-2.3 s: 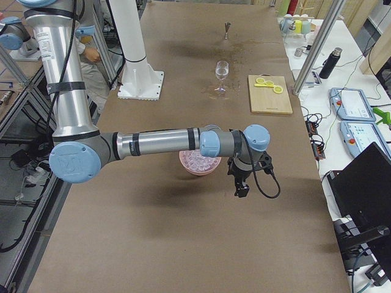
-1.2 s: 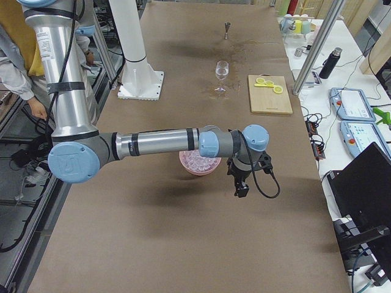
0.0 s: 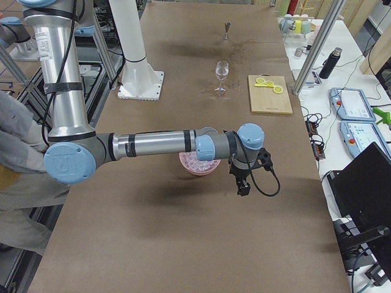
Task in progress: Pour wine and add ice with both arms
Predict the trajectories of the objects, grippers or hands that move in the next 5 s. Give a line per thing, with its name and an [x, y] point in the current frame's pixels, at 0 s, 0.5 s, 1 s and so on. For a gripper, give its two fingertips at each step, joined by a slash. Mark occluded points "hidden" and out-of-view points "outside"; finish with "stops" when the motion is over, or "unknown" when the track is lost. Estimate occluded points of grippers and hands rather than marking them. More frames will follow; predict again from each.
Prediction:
robot's left gripper: outside outside/[220, 4] [226, 11]/[221, 16] [222, 18]/[216, 22] [220, 21]/[214, 24] [222, 24]/[216, 28] [224, 29]/[219, 34] [228, 27]/[224, 32] [228, 28]/[225, 34] [228, 31]/[224, 36] [228, 33]/[225, 37]
robot's right gripper: [232, 175]/[240, 194] [230, 176]/[238, 195] [229, 176]/[236, 195] [228, 176]/[235, 195] [228, 174]/[235, 192] [227, 174]/[235, 192] stops

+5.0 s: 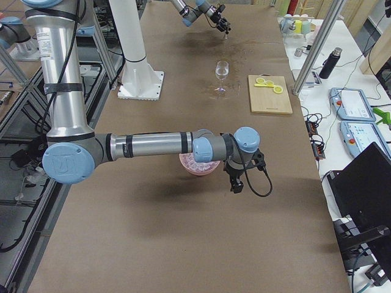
steel jigger: [227, 31] [228, 30] [230, 30] [231, 29] [235, 33] [234, 35] [233, 38] [231, 41] [229, 45] [229, 47] [230, 48]
robot's left gripper: [228, 33]/[225, 37] [227, 36]/[225, 37] [227, 36]/[226, 37] [232, 36]/[231, 37] [236, 39]/[234, 40] [235, 42]/[233, 43] [234, 46]/[232, 46] [233, 48]/[231, 49] [231, 53]/[229, 54] [232, 53]/[230, 55] [234, 54]/[232, 57]

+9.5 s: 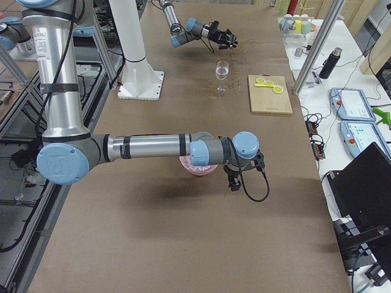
steel jigger: [232, 42] [237, 36] [242, 30] [245, 27] [246, 27] [247, 26] [247, 27] [246, 29] stops
robot's left gripper: [236, 45]/[235, 48] [240, 40]/[239, 42] [244, 32]/[243, 34] [246, 31]/[245, 33] [248, 29]/[248, 30] [248, 30]/[248, 32] [247, 32]/[247, 33] [246, 33]/[246, 34] [245, 32]/[247, 35] [244, 28]/[246, 33] [237, 26]/[238, 31]
robot's right gripper: [225, 166]/[231, 186] [229, 164]/[236, 183] [230, 162]/[238, 181] [229, 162]/[237, 181] [229, 163]/[236, 182] [229, 163]/[236, 182] [228, 163]/[236, 182] [228, 163]/[236, 182] [228, 163]/[235, 182] [228, 163]/[235, 181] [230, 155]/[236, 173]

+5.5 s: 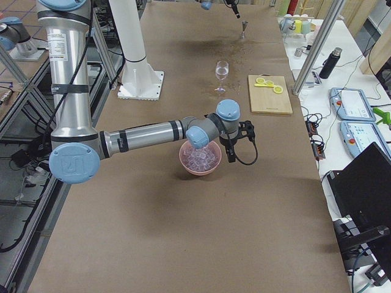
clear ice cube: [202, 159] [202, 159] [202, 159] [205, 153] [209, 146] [213, 139] [225, 101] [228, 74] [227, 61] [225, 66] [223, 71]
robot's right gripper: [226, 145]/[230, 161] [209, 143]/[209, 159] [205, 145]/[203, 159] [206, 149]/[204, 161] [204, 154]/[204, 158] [214, 136]/[213, 140] [229, 98]/[229, 102] [228, 66]/[226, 69] [230, 58]/[228, 61] [229, 58]/[227, 61] [231, 57]/[227, 64]

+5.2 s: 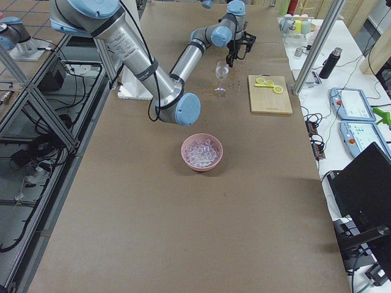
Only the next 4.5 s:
robot's left gripper: [234, 17]/[237, 19] [233, 18]/[235, 19] [230, 13]/[229, 17] [229, 3]/[227, 8] outside/[220, 4] [219, 1]/[218, 6] [218, 2]/[217, 6] stops
robot's right gripper: [234, 61]/[231, 69] [245, 82]/[242, 90] [253, 105]/[252, 118] [258, 135]/[262, 150] [252, 173]/[261, 193] [239, 194]/[249, 215] [235, 193]/[244, 214] [230, 197]/[238, 219] [231, 195]/[239, 217] [231, 194]/[240, 215]

